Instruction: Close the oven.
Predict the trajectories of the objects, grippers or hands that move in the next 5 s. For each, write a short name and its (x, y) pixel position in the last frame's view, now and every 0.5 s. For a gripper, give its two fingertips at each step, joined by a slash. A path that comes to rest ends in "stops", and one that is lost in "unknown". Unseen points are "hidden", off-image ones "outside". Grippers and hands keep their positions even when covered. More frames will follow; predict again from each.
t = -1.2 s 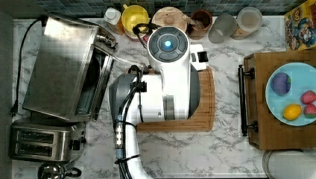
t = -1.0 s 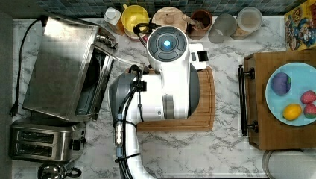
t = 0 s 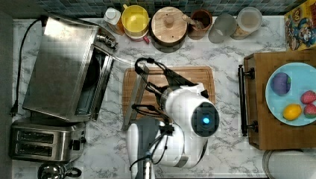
glass oven door: (120, 93) (120, 93) (120, 93) (120, 93) (120, 93) (120, 93) (120, 93) (120, 93) (119, 92) (118, 91) (115, 88)
gripper: (160, 91)/(156, 88) (158, 93)/(155, 91) (158, 96)/(155, 94) (156, 96)/(153, 95) (149, 95)/(147, 94) (146, 95)/(143, 94) (145, 96)/(143, 95) (143, 95)/(141, 95) (142, 94)/(139, 94) (139, 92)/(135, 91) (135, 87)/(132, 86)

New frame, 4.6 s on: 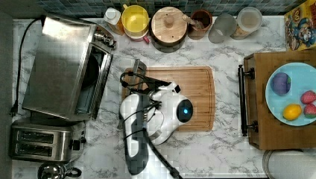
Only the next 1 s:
glass oven door: (118, 91) (113, 87) (104, 84)
gripper: (139, 91)/(136, 90) (134, 86)/(131, 85) (120, 79)/(115, 78)

